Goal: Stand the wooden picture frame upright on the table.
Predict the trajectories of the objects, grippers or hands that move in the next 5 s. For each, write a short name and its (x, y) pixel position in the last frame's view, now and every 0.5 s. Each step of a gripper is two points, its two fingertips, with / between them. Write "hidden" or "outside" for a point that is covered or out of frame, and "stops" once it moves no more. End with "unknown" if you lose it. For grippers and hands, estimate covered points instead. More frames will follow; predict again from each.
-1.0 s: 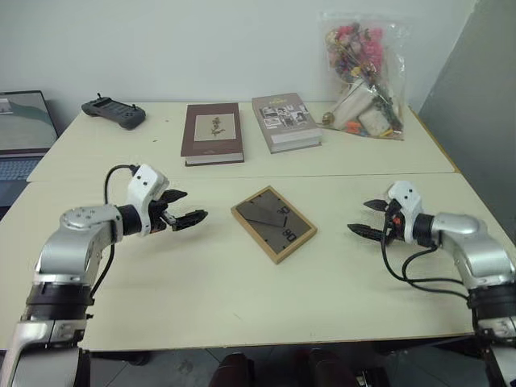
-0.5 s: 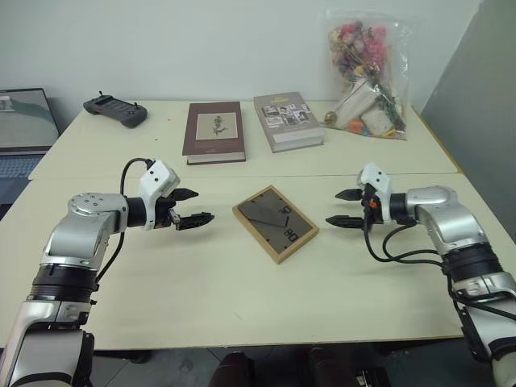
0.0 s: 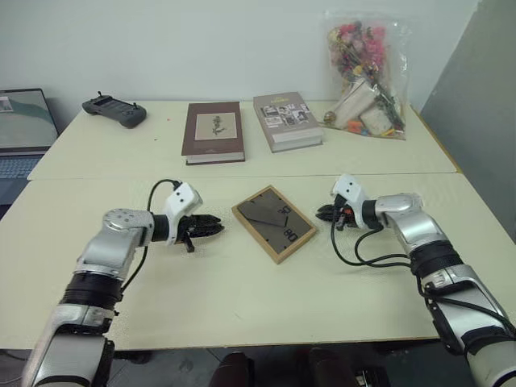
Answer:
wooden picture frame: (275, 224) (269, 225) (263, 226) (261, 228) (254, 237) (256, 238) (257, 211) (254, 179) (256, 193) (264, 225) (272, 230)
left gripper: (221, 219)/(225, 227) (244, 213)/(244, 216) (222, 223)/(224, 225) (220, 239)/(226, 233) (242, 246)/(250, 240) (247, 254)/(254, 249) (245, 229)/(252, 223) (243, 200)/(249, 195) (243, 211)/(249, 207) (245, 237)/(251, 233) (250, 241)/(256, 238)
right gripper: (317, 210)/(314, 215) (298, 233)/(297, 235) (303, 220)/(301, 222) (293, 212)/(292, 214) (276, 216)/(274, 218) (279, 213)/(278, 216) (284, 187)/(284, 194) (260, 155)/(256, 184) (270, 165)/(263, 205) (319, 162)/(315, 203) (312, 174)/(312, 202)

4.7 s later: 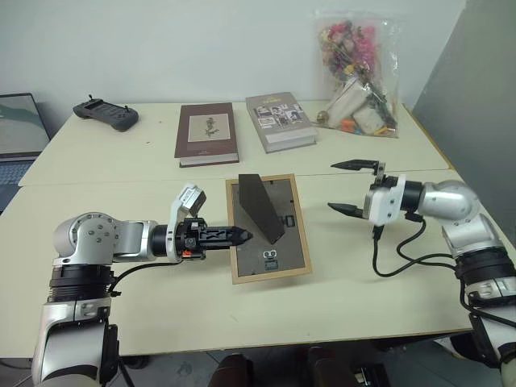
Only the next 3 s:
wooden picture frame: (268, 228) (274, 231) (280, 226) (284, 188) (283, 176) (282, 183) (281, 188)
left gripper: (247, 239)/(253, 235) (252, 242)/(258, 239) (251, 238)/(259, 237) (229, 207)/(250, 215) (222, 195)/(251, 211) (225, 202)/(252, 219) (227, 206)/(252, 224)
right gripper: (331, 165)/(327, 204) (299, 180)/(301, 201) (281, 190)/(285, 199) (289, 187)/(285, 196) (293, 199)/(285, 207) (308, 208)/(298, 223) (317, 213)/(306, 232)

